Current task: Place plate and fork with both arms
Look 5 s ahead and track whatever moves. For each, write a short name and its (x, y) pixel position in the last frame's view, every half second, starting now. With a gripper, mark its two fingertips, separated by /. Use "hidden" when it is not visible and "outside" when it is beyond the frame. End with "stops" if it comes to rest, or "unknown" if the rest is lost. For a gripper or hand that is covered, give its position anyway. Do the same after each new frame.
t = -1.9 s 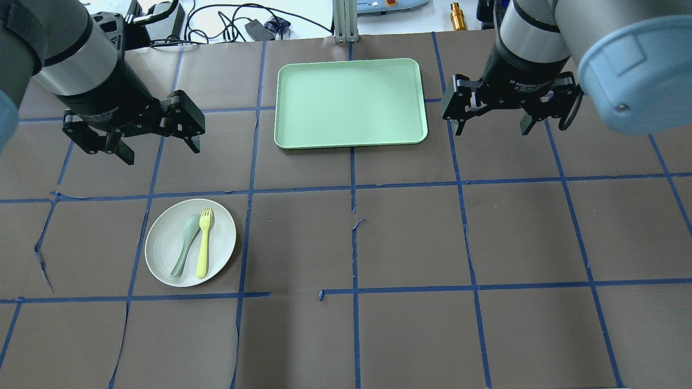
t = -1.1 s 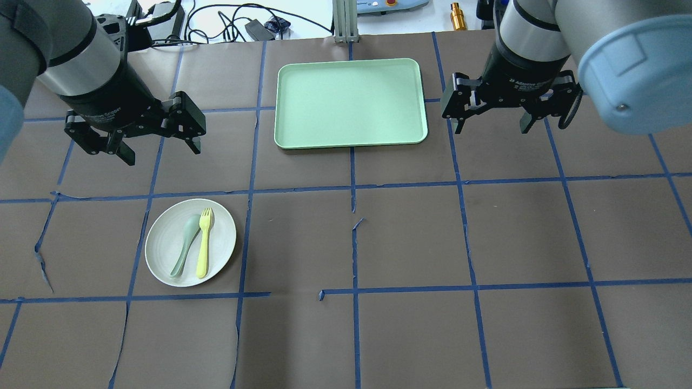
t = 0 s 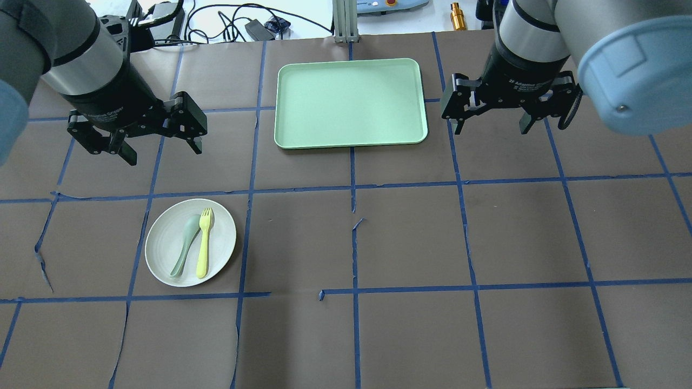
white round plate: (190, 242) (190, 242) (190, 242) (190, 242) (190, 242) (190, 239) (204, 211) (236, 161) (283, 125) (327, 98) (340, 97)
yellow plastic fork: (203, 242) (203, 242) (203, 242) (203, 242) (203, 242) (201, 238) (215, 211) (246, 162) (290, 127) (332, 101) (346, 100)
pale green spoon: (186, 244) (186, 244) (186, 244) (186, 244) (186, 244) (185, 241) (197, 216) (229, 167) (275, 132) (318, 106) (332, 104)
robot's left gripper: (138, 160)/(197, 149) (141, 163)/(199, 152) (135, 188)/(183, 182) (123, 223)/(159, 223) (138, 239)/(162, 239) (150, 239)/(154, 238) (162, 212)/(163, 212) (191, 164)/(193, 164) (245, 118)/(246, 118) (290, 102)/(291, 101) (308, 102)/(309, 102)

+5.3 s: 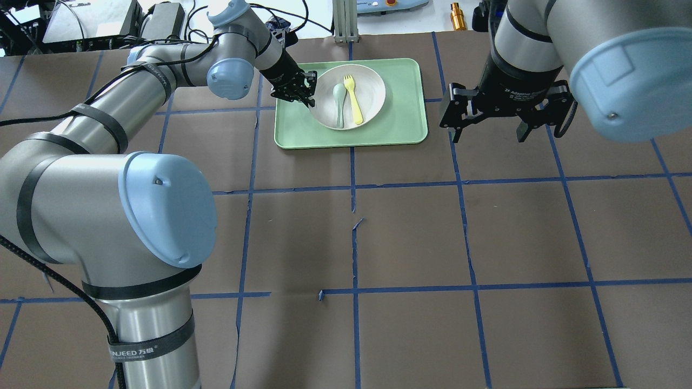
robot's left gripper: (309, 104)/(311, 104) (280, 97)/(301, 90) (215, 119)/(254, 111) (168, 145)/(218, 138) (163, 149)/(217, 143) (164, 150)/(217, 144) stops
robot's right gripper: (459, 137)/(518, 137) (459, 137)/(518, 137) (459, 137)/(518, 137) (458, 138)/(518, 138) (455, 136)/(514, 135) (407, 110)/(454, 107) (361, 98)/(398, 98) (352, 101)/(382, 101) (359, 106)/(375, 105) stops

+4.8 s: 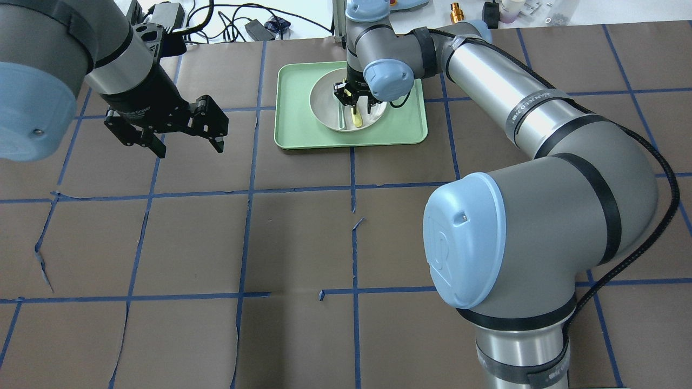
yellow plastic fork: (354, 102) (354, 102) (354, 102) (358, 103) (365, 95) (399, 82) (409, 96) (404, 103) stops
robot's right gripper: (360, 110)/(372, 109) (358, 107)/(371, 106) (355, 110)/(367, 110) (359, 115)/(368, 115) (362, 106)/(371, 106) (398, 94)/(407, 94) (408, 107)/(417, 108) (406, 114)/(418, 115) (412, 109)/(448, 107) (447, 143)/(496, 140) (465, 156)/(524, 153)

